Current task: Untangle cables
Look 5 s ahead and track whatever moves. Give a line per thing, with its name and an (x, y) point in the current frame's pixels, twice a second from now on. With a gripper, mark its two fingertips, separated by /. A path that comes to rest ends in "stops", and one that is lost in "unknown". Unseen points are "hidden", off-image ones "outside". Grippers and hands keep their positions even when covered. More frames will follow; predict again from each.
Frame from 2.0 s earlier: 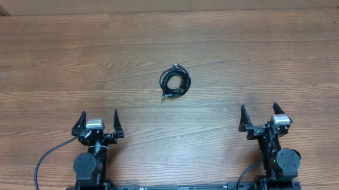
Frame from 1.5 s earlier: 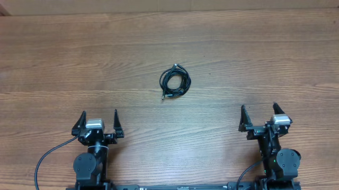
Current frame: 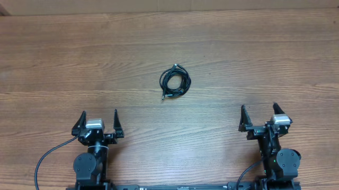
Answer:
tightly coiled black cable: (175, 82) (175, 82) (175, 82) (175, 82) (175, 82) (175, 82) (175, 82) (175, 82) (175, 82) (174, 82) (169, 79)
robot's left gripper: (87, 112)/(115, 110) (119, 112)/(139, 118) (111, 105)/(132, 126) (100, 96)/(130, 104) (130, 89)/(160, 96) (146, 77)/(175, 79) (156, 89)/(176, 89) (156, 85)/(172, 84) (158, 80)/(169, 80) (159, 85)/(166, 85) (160, 80)/(160, 80)

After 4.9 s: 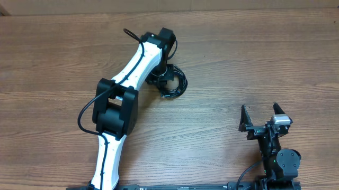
tightly coiled black cable: (171, 82) (158, 66) (156, 70) (154, 76) (151, 81) (149, 85) stops
loosely looped black cable: (172, 82) (161, 65) (160, 69) (160, 73) (159, 78) (158, 81) stops
robot's left gripper: (161, 84)/(161, 84) (152, 59)/(152, 59) (158, 76)/(158, 76) (167, 71)/(167, 71) (161, 71)/(167, 70) (161, 72)/(169, 71) (147, 63)/(177, 61) (145, 76)/(175, 75) (131, 70)/(162, 71) (131, 72)/(162, 71) (144, 80)/(174, 76)

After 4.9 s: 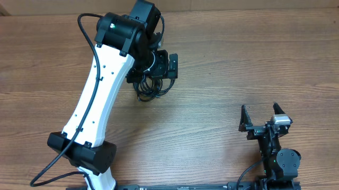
robot's left gripper: (147, 80)/(176, 76) (134, 72)/(163, 67) (136, 73)/(160, 71) (137, 78)/(159, 81) (138, 82)/(158, 90) (143, 81)/(157, 88) (144, 88)/(152, 92) (141, 85)/(153, 91) (140, 87)/(149, 91) (143, 86)/(143, 86) (154, 56)/(154, 56)

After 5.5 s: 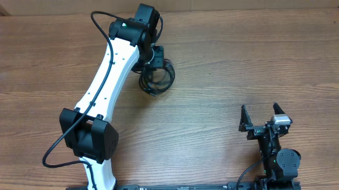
tightly coiled black cable: (154, 78) (145, 79) (140, 80) (138, 83) (131, 88) (131, 90) stops
robot's left gripper: (155, 68)/(155, 68) (146, 67)/(146, 67) (141, 70)/(141, 70) (132, 74)/(133, 73) (113, 74)/(118, 73) (135, 70)/(143, 69) (158, 78)/(168, 77) (159, 84)/(172, 83) (154, 88)/(165, 89) (157, 94)/(158, 94) (150, 81)/(167, 81)

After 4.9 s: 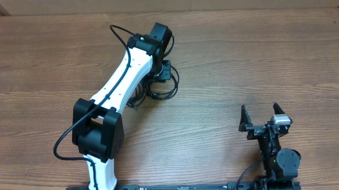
robot's left gripper: (156, 80)/(162, 80) (144, 87)/(169, 87) (152, 90)/(177, 88) (156, 93)/(182, 92) (156, 93)/(182, 93) (156, 93)/(182, 93) (156, 93)/(182, 93) (160, 88)/(185, 87) (153, 90)/(173, 85) (117, 92)/(140, 81) (112, 93)/(136, 82)
robot's right gripper: (245, 107)/(274, 105) (245, 107)/(274, 105) (223, 121)/(248, 105) (212, 165)/(223, 132) (232, 151)/(259, 118) (243, 136)/(276, 107) (236, 102)/(257, 88) (226, 90)/(240, 91) (224, 85)/(237, 93) (201, 86)/(223, 91) (191, 85)/(215, 90)

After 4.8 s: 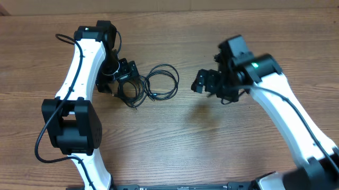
loosely looped black cable: (162, 82) (162, 82) (162, 82) (162, 82) (162, 82) (161, 82) (160, 82) (159, 83) (157, 85) (156, 86) (159, 88)
robot's left gripper: (113, 92)/(137, 82) (115, 93)/(140, 84) (118, 92)/(142, 84) (118, 91)/(142, 84) (118, 91)/(142, 83) (118, 91)/(142, 83) (118, 91)/(143, 83) (118, 91)/(143, 83) (118, 91)/(143, 83) (124, 90)/(148, 83) (137, 92)/(159, 88)
robot's right gripper: (193, 89)/(217, 95) (181, 74)/(204, 79) (183, 76)/(196, 82) (168, 90)/(179, 94) (165, 88)/(175, 91) (167, 88)/(176, 92) (167, 87)/(173, 89) (170, 90)/(170, 90) (170, 65)/(170, 65) (166, 66)/(166, 66) (167, 58)/(167, 58)

